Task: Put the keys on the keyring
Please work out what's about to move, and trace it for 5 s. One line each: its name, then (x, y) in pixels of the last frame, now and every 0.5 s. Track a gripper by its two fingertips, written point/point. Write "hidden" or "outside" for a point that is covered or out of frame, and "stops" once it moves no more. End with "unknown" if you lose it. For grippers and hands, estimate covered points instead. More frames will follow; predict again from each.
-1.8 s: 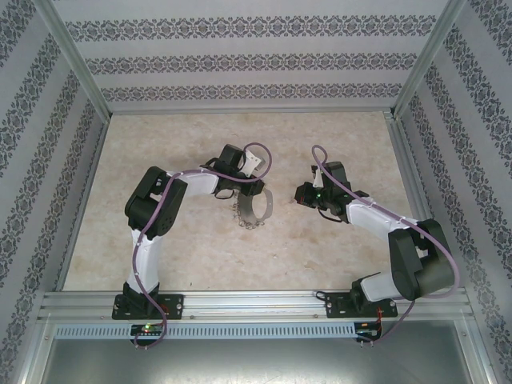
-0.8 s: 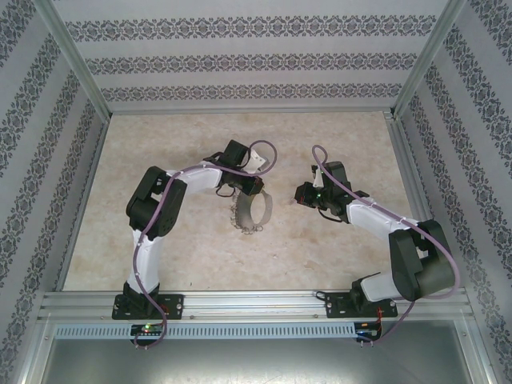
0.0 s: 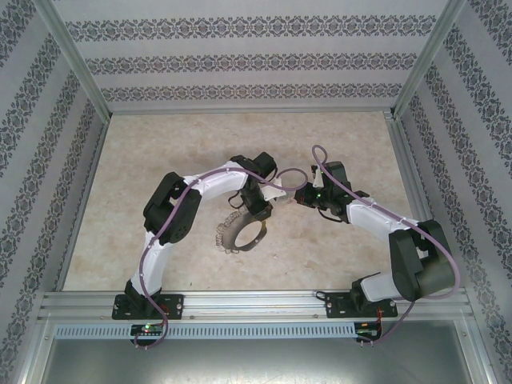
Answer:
robot's left gripper: (263, 217)/(264, 219) (251, 195)/(258, 201) (252, 206)/(258, 210) (259, 215)/(264, 219) (263, 213)/(267, 216) (261, 212)/(267, 216) (259, 212)/(264, 216) (259, 213)/(264, 218) (260, 213)/(265, 218) stops

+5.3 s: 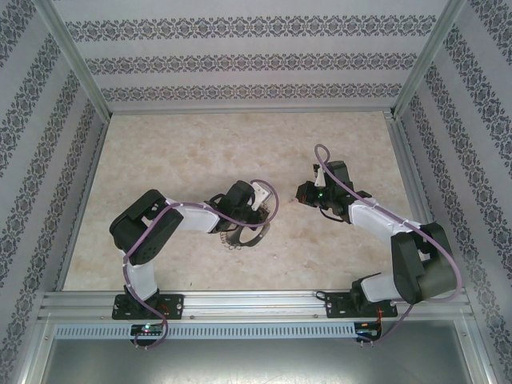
large metal keyring with small rings: (244, 226) (246, 226) (248, 226) (249, 226) (250, 226) (251, 226) (252, 228) (257, 232) stops
key with pale pink tag: (293, 201) (292, 203) (288, 212) (282, 218) (277, 219) (276, 218) (277, 217) (277, 216) (280, 216) (278, 215) (277, 213)
robot's right gripper: (297, 193)/(298, 193) (298, 195)/(298, 195) (285, 207)/(286, 207) (285, 214)/(285, 213) (277, 213)/(277, 213) (275, 209)/(275, 209) (277, 207)/(277, 207) (277, 210)/(277, 210) (284, 210)/(287, 209) (281, 205)/(284, 203) (275, 206)/(277, 205)

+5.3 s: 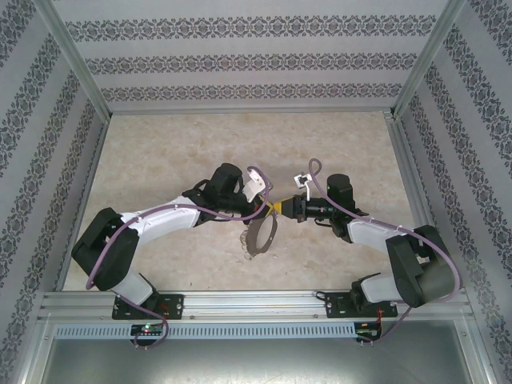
large metal keyring with small rings: (259, 232) (256, 230) (267, 206) (270, 190) (264, 188) (265, 184) (266, 192) (264, 188) (262, 180) stops
key with pale pink tag: (276, 212) (275, 212) (273, 195) (270, 180) (269, 174) (269, 172) (270, 173) (270, 171) (268, 168) stops
robot's left gripper: (272, 209)/(272, 209) (270, 209)/(270, 209) (258, 182)/(263, 187) (254, 157)/(259, 165) (261, 163)/(263, 169) (264, 164)/(265, 167) (265, 167)/(265, 169) (265, 164)/(265, 164) (263, 157)/(263, 157) stops
robot's right gripper: (274, 206)/(275, 205) (273, 207)/(273, 206) (270, 190)/(270, 190) (268, 164)/(268, 164) (268, 164)/(268, 164) (266, 164)/(266, 164) (265, 163)/(265, 163) (265, 161)/(268, 155) (273, 163)/(278, 159) (270, 157)/(273, 154) (269, 159)/(269, 159)

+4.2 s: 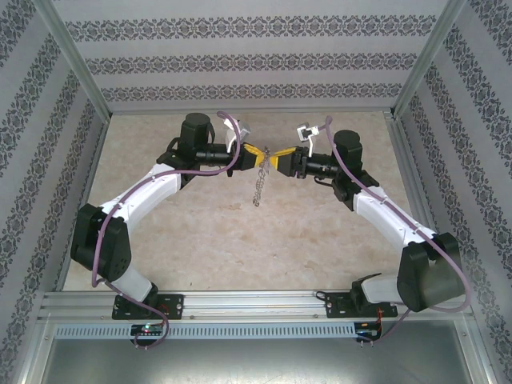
robot's left gripper: (263, 157)/(263, 157) (263, 157)/(263, 157) (263, 157)/(263, 157) (262, 156)/(262, 156) (263, 157)/(263, 157) (264, 157)/(264, 157) (264, 157)/(264, 157) (260, 136)/(264, 145) (261, 146)/(263, 152) (263, 150)/(263, 156) (264, 151)/(265, 157)
robot's right gripper: (271, 159)/(274, 156) (268, 159)/(270, 156) (267, 162)/(267, 162) (279, 162)/(281, 159) (272, 156)/(274, 153) (266, 158)/(266, 156) (266, 157)/(266, 157) (272, 147)/(272, 147) (273, 155)/(274, 154) (269, 154)/(269, 153) (268, 151)/(269, 151)

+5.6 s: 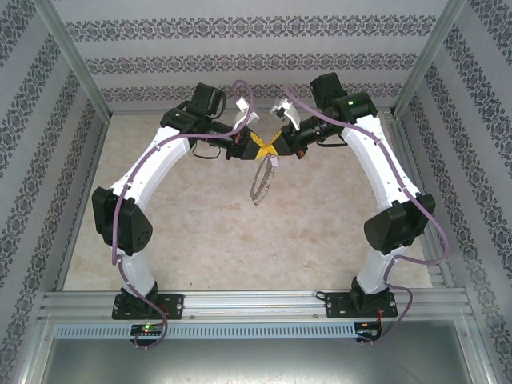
large metal keyring with small rings: (262, 178) (271, 173) (266, 167) (265, 168) (259, 164) (260, 165) (261, 167) (262, 168) (266, 167) (263, 166) (260, 165)
robot's left gripper: (266, 150)/(266, 152) (267, 149)/(267, 149) (267, 147)/(267, 147) (268, 145)/(268, 145) (269, 142)/(269, 143) (269, 142)/(269, 142) (268, 142)/(268, 142) (267, 142)/(267, 142) (267, 142)/(267, 142) (262, 136)/(264, 143) (251, 125)/(253, 132)
robot's right gripper: (268, 150)/(268, 150) (276, 147)/(279, 142) (281, 153)/(282, 148) (274, 152)/(274, 152) (265, 164)/(265, 160) (281, 147)/(282, 143) (273, 144)/(274, 140) (272, 142)/(273, 138) (269, 141)/(270, 138) (271, 134)/(271, 133) (270, 136)/(270, 136)

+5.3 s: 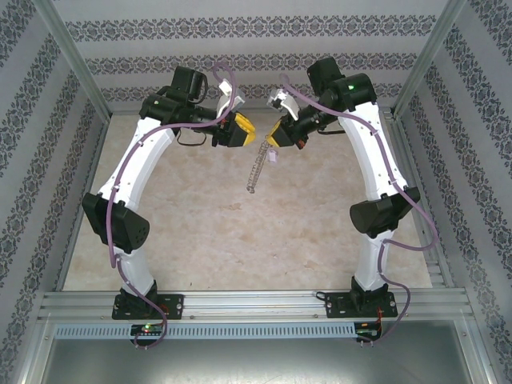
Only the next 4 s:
large metal keyring with small rings: (258, 164) (267, 170) (259, 167) (259, 166) (261, 166) (262, 164) (261, 162) (257, 164) (270, 163)
robot's left gripper: (253, 131)/(254, 138) (257, 140)/(257, 145) (261, 144)/(261, 149) (261, 145)/(261, 145) (261, 146)/(261, 146) (262, 142)/(262, 142) stops
robot's right gripper: (269, 142)/(269, 141) (265, 143)/(265, 143) (261, 141)/(261, 141) (261, 141)/(261, 141) (280, 145)/(285, 138) (266, 152)/(268, 145) (265, 153)/(265, 153) (257, 159)/(258, 156) (279, 147)/(282, 140)

